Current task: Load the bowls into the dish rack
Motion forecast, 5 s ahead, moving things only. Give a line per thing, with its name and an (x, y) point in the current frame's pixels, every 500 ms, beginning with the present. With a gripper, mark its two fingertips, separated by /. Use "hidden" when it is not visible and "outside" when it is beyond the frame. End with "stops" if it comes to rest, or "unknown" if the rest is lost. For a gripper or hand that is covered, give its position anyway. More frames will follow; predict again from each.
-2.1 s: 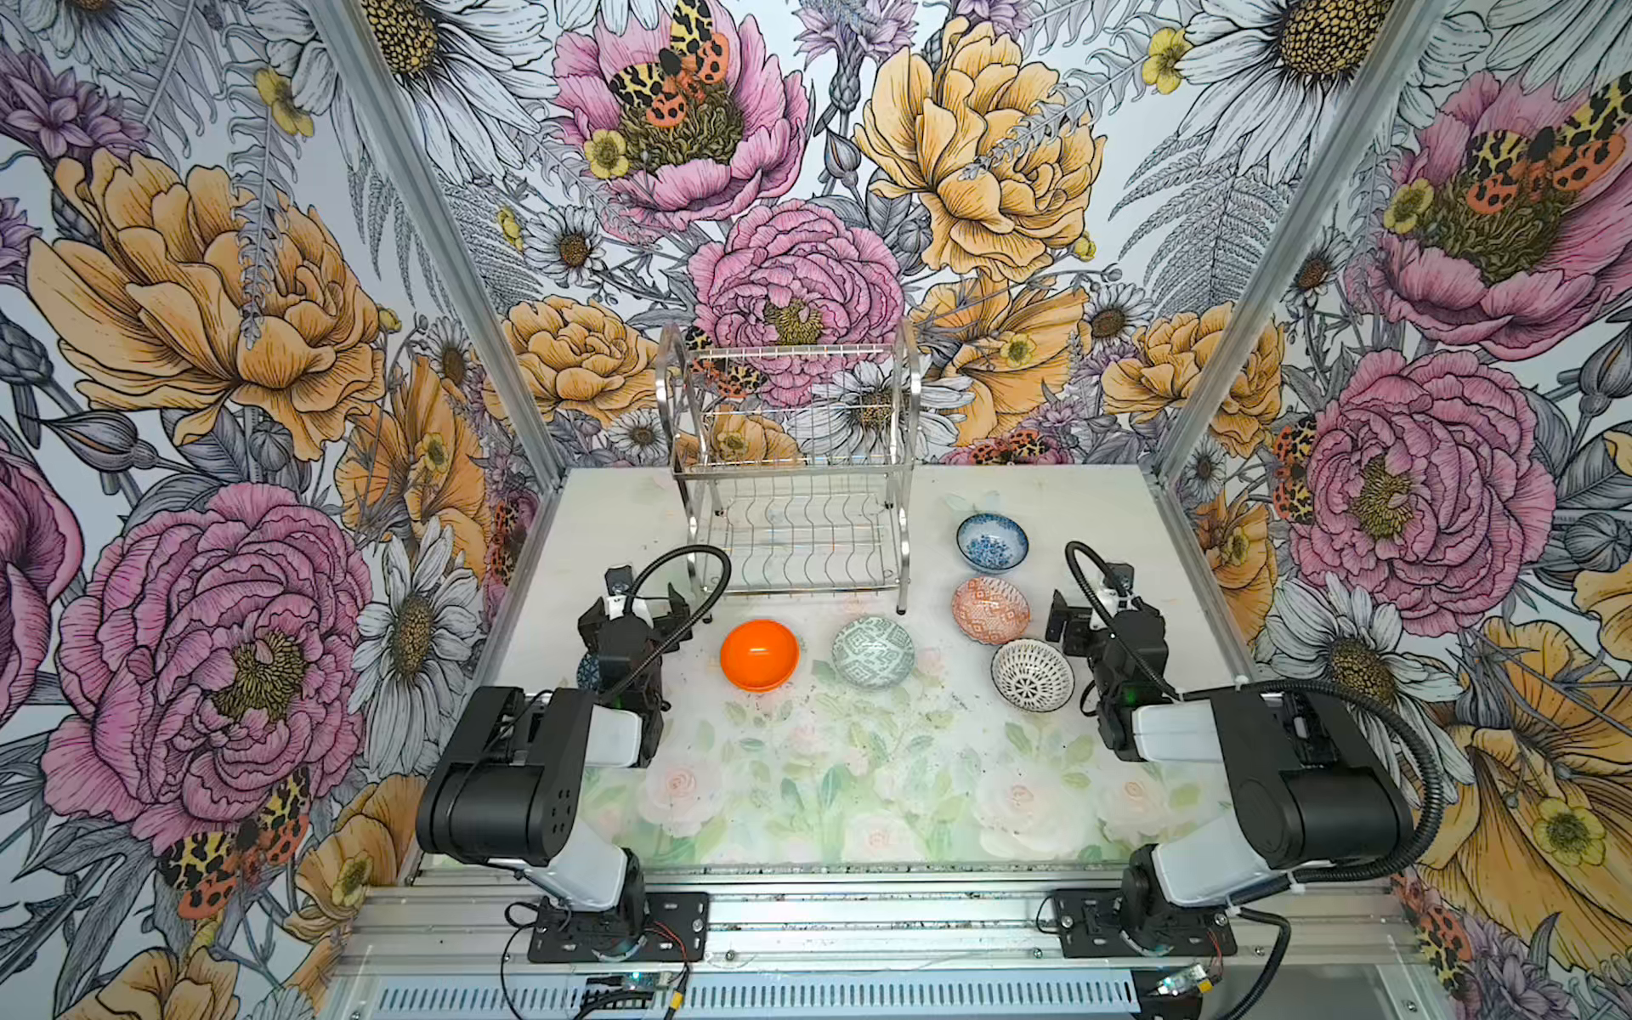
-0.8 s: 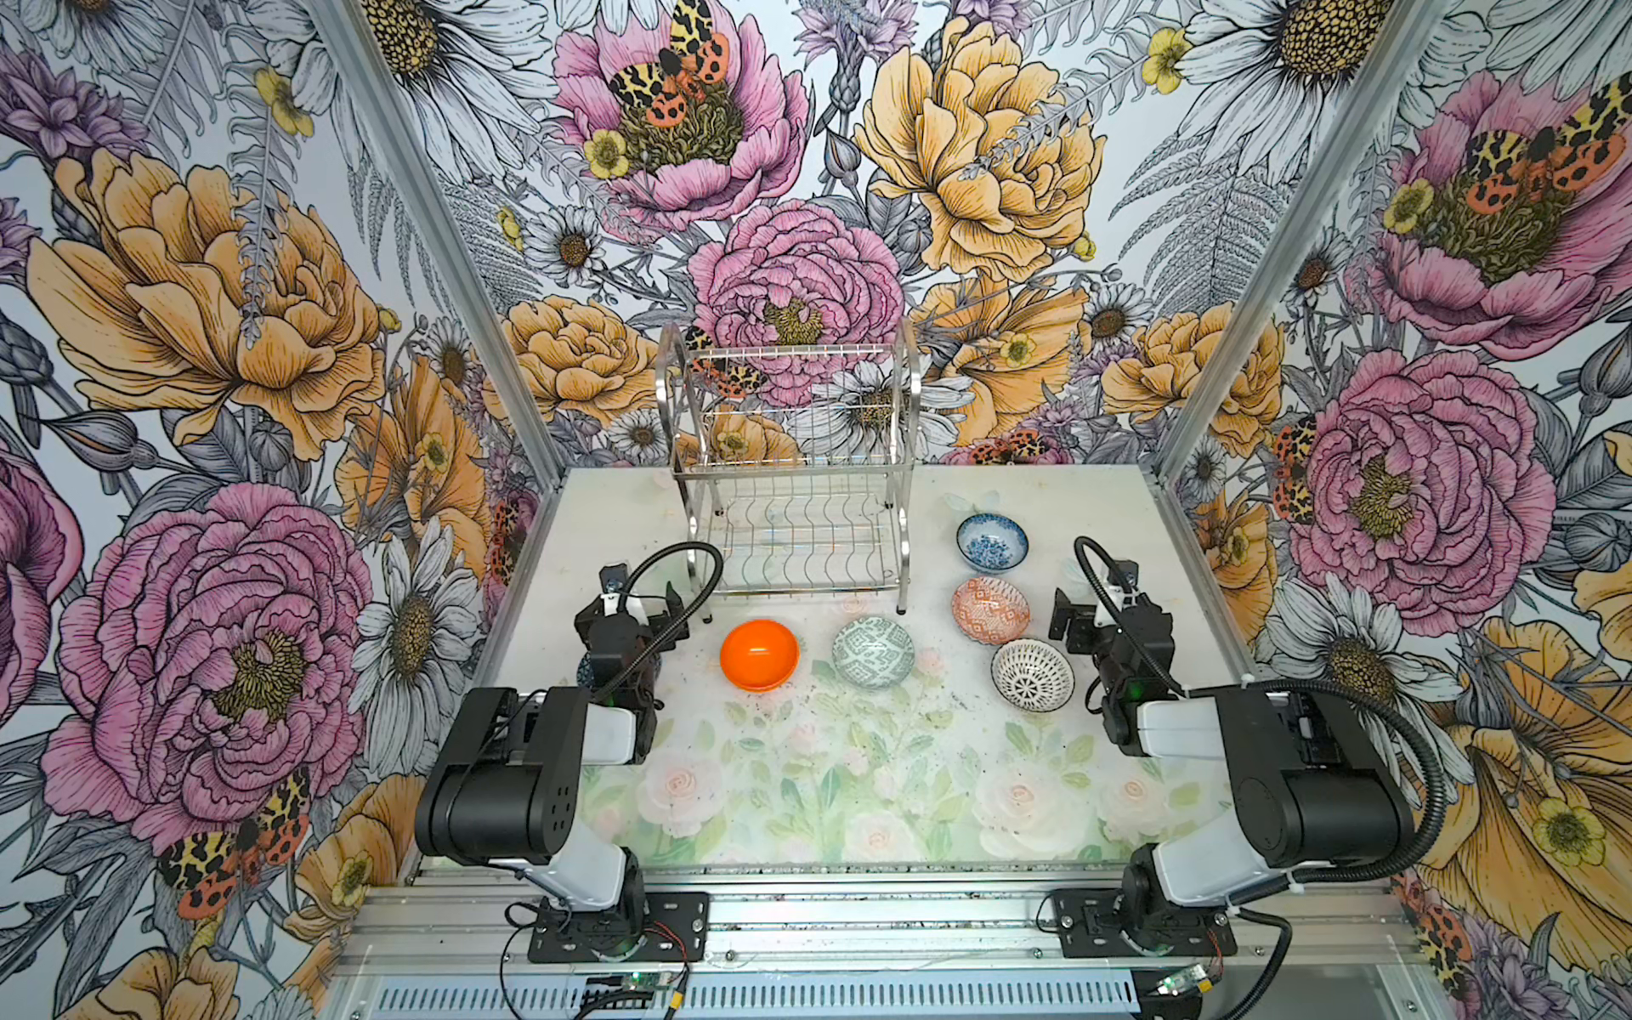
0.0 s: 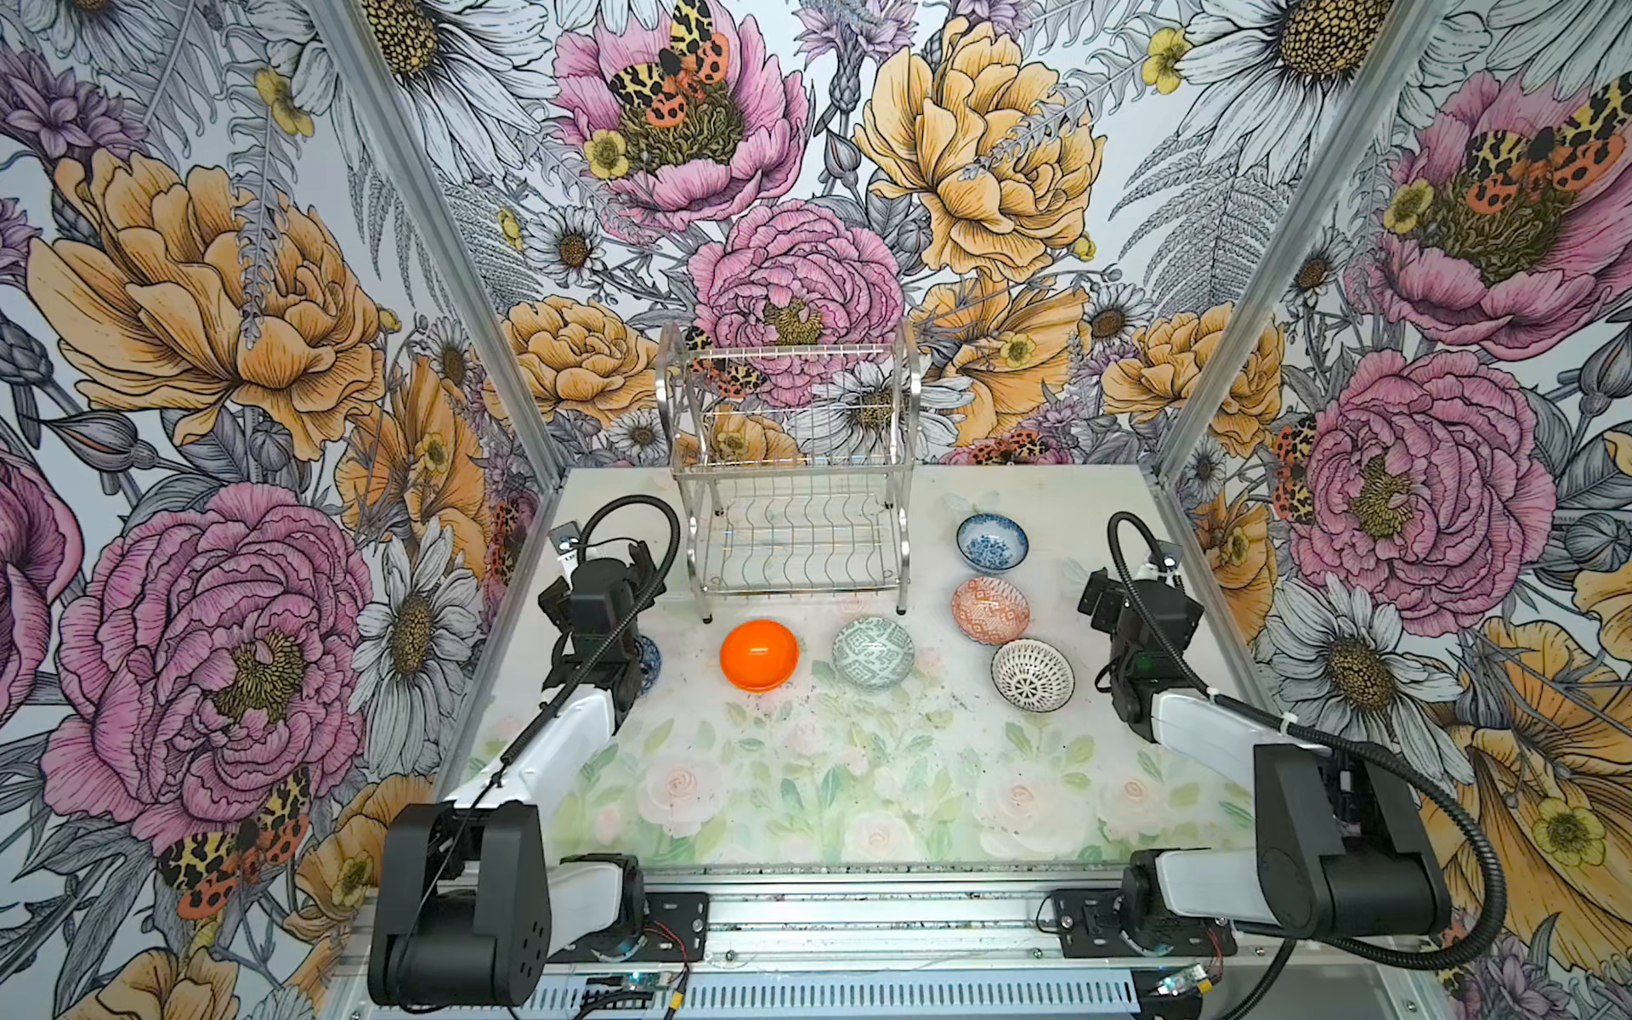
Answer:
dark blue patterned bowl: (620, 668) (620, 668) (620, 668) (620, 668) (629, 667) (645, 666) (648, 663) (666, 658) (725, 662) (806, 694) (808, 706)
robot's left gripper: (566, 578)/(632, 549) (546, 666)/(599, 612) (566, 725)/(606, 666) (591, 717)/(613, 685) (608, 709)/(619, 694) (619, 701)/(621, 698) (621, 697)/(624, 694) (639, 689)/(642, 686) (694, 675)/(698, 672) (767, 708)/(771, 707) (769, 718)/(772, 717)
robot's right gripper: (1104, 573)/(1172, 594) (1064, 555)/(1130, 574) (979, 570)/(1046, 571) (958, 575)/(1025, 572) (966, 569)/(1033, 567) (967, 572)/(1036, 570) (964, 576)/(1031, 574) stops

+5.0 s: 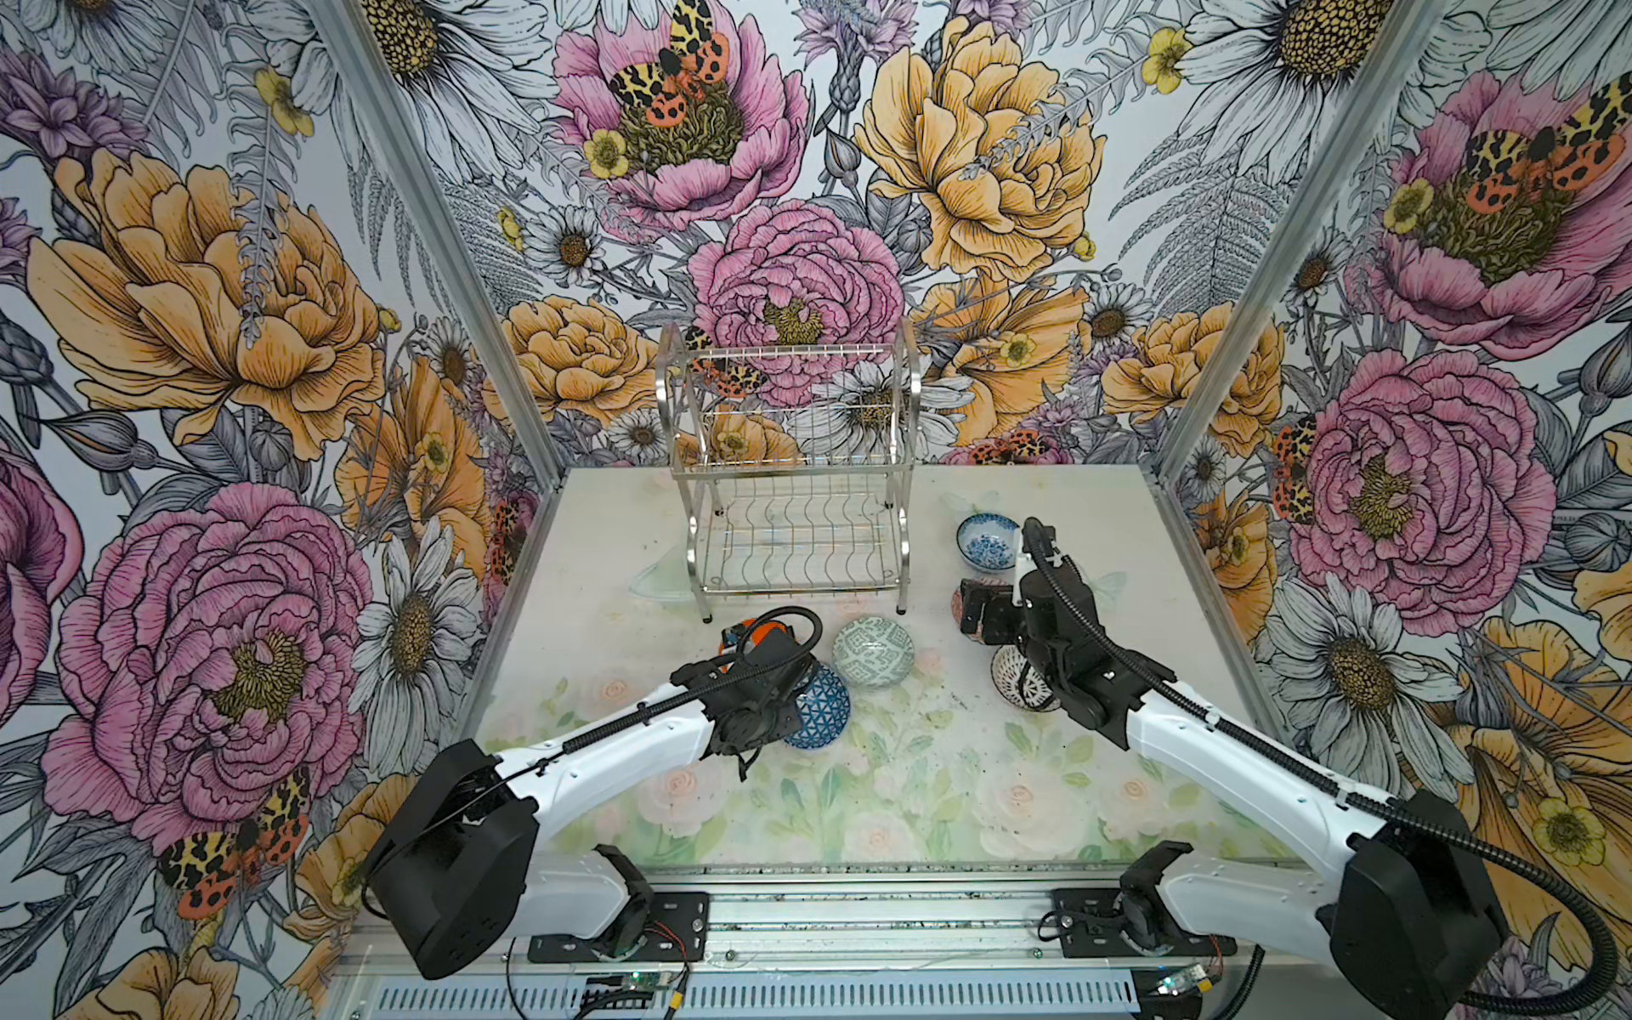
dark blue patterned bowl: (808, 706) (819, 694) (816, 691) (816, 691) (816, 691) (816, 691) (816, 691) (813, 686) (812, 665) (813, 634) (791, 611)
robot's left gripper: (769, 718)/(772, 717) (777, 708)/(787, 705) (760, 694)/(784, 685) (693, 659)/(750, 625) (660, 671)/(706, 625) stops
robot's right gripper: (964, 584)/(1030, 585) (965, 590)/(1031, 591) (965, 590)/(1031, 591) (928, 615)/(991, 605) (799, 688)/(848, 647) (763, 701)/(801, 666) (764, 716)/(788, 694) (776, 708)/(780, 704) (777, 710)/(780, 707) (776, 657)/(779, 655) (769, 621)/(772, 620)

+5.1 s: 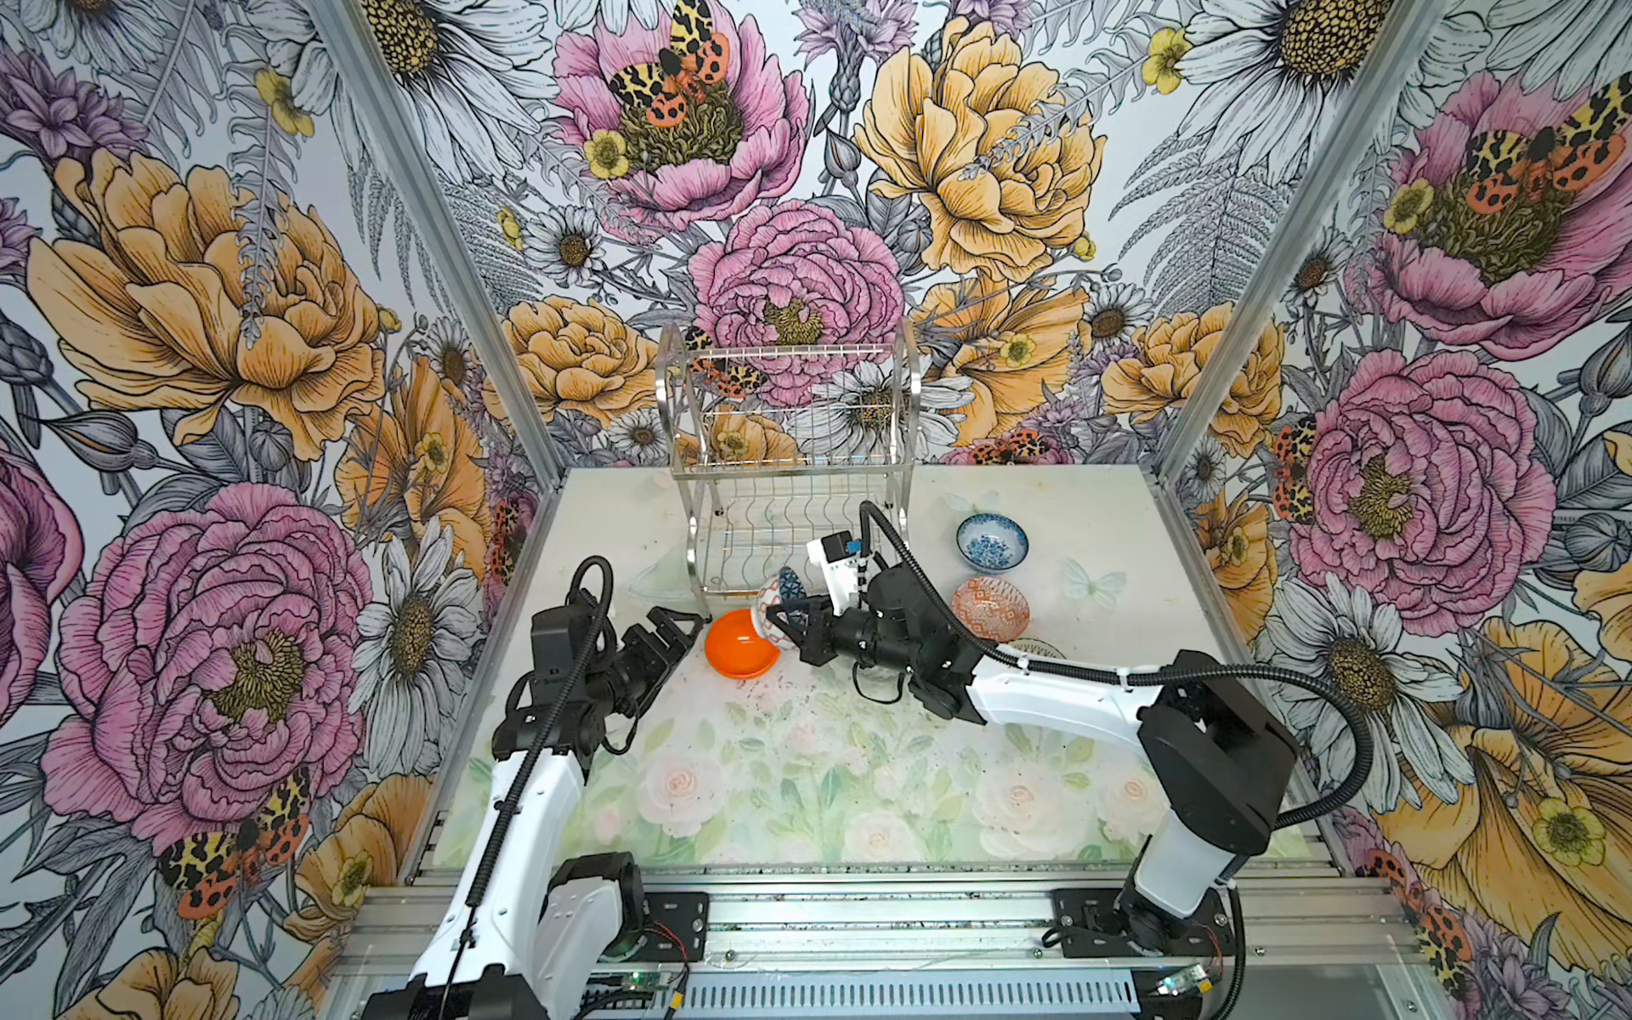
dark blue patterned bowl: (785, 607) (765, 602) (760, 579) (756, 557) (753, 536) (744, 528) (737, 522) (736, 517) (733, 509) stops
robot's left gripper: (667, 667)/(700, 620) (667, 665)/(700, 617) (664, 649)/(697, 602) (660, 631)/(693, 585) (661, 631)/(693, 585) (662, 631)/(695, 585) (663, 629)/(695, 583) (662, 620)/(694, 576) (657, 616)/(686, 571) (660, 610)/(688, 565) (685, 596)/(710, 555)
robot's right gripper: (768, 612)/(771, 611) (760, 596)/(761, 596) (758, 574)/(760, 574) (757, 551)/(758, 551) (753, 525)/(754, 526) (746, 517)/(747, 518) (736, 506)/(737, 507) (735, 500)/(736, 501) (729, 495)/(730, 496) stops

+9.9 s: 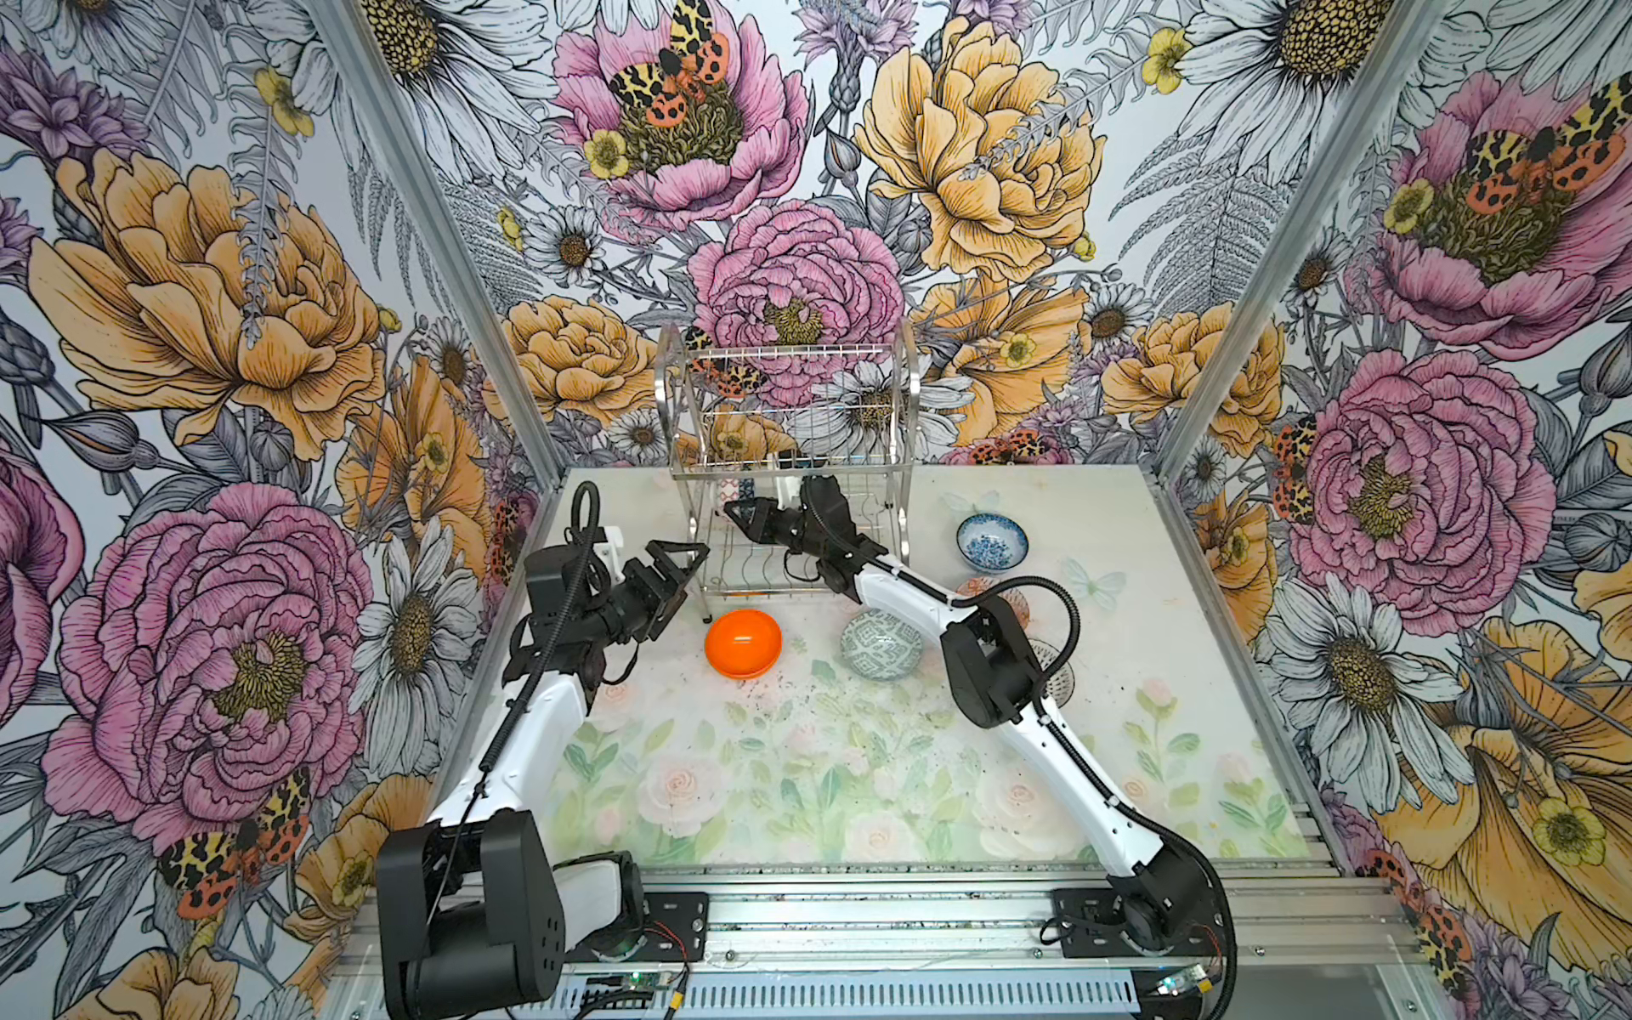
orange bowl: (742, 643) (742, 643) (742, 643) (742, 643) (742, 643) (742, 643) (742, 643) (742, 643) (764, 655) (800, 675) (814, 689)
robot's left gripper: (685, 590)/(706, 549) (681, 591)/(702, 549) (681, 596)/(700, 553) (682, 604)/(703, 560) (691, 652)/(720, 607) (694, 686)/(724, 645) (702, 681)/(729, 652) (719, 679)/(736, 663) (736, 676)/(739, 674) (773, 692)/(776, 690) (774, 706)/(778, 704)
robot's right gripper: (722, 507)/(729, 508) (724, 508)/(735, 509) (719, 521)/(742, 523) (728, 529)/(762, 531) (736, 560)/(773, 556) (777, 596)/(825, 576) (796, 623)/(846, 600) (820, 622)/(870, 601) (832, 623)/(883, 603) (840, 621)/(891, 602) (853, 622)/(904, 604)

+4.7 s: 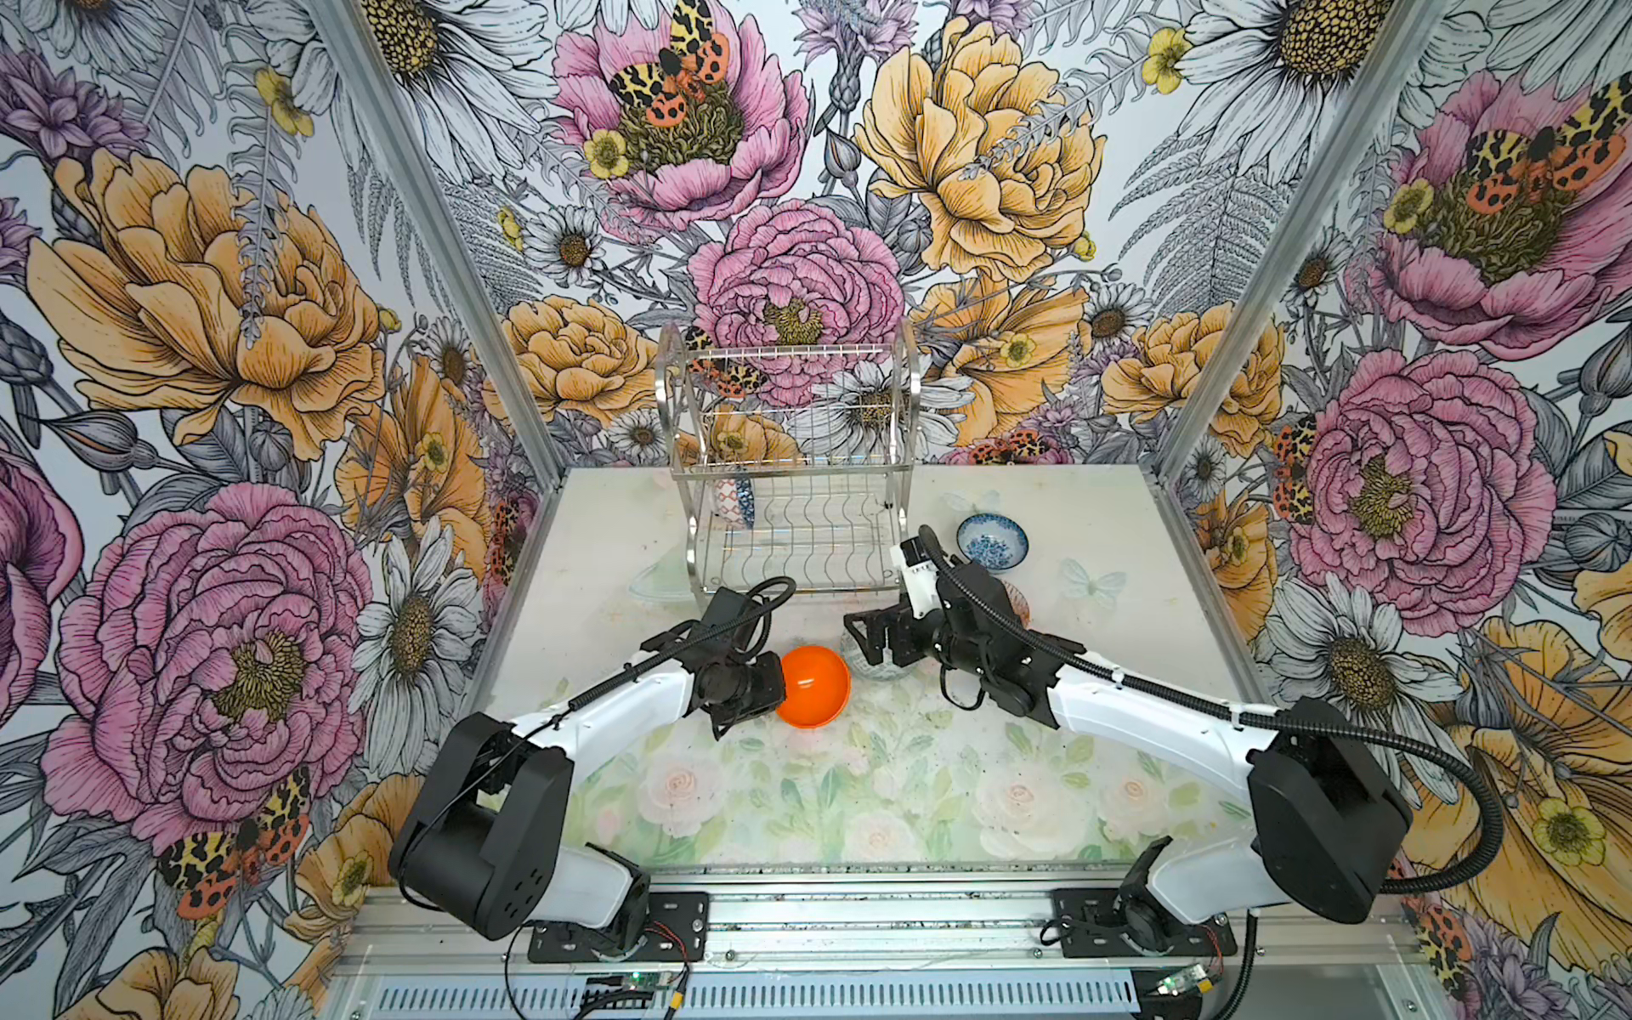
orange bowl: (811, 683) (816, 691) (814, 689) (813, 688) (813, 688) (813, 688) (812, 681) (805, 673) (792, 658) (796, 635) (788, 593)
robot's left gripper: (776, 700)/(779, 699) (778, 703)/(786, 701) (768, 703)/(791, 696) (708, 657)/(765, 628) (683, 691)/(717, 645) (685, 682)/(712, 636) stops
robot's right gripper: (846, 620)/(898, 602) (854, 623)/(907, 606) (854, 623)/(907, 606) (830, 635)/(887, 614) (766, 676)/(819, 655) (753, 696)/(788, 681) (766, 696)/(782, 690) (763, 686)/(766, 685) (750, 679)/(752, 678) (774, 646)/(776, 646) (770, 597)/(771, 596)

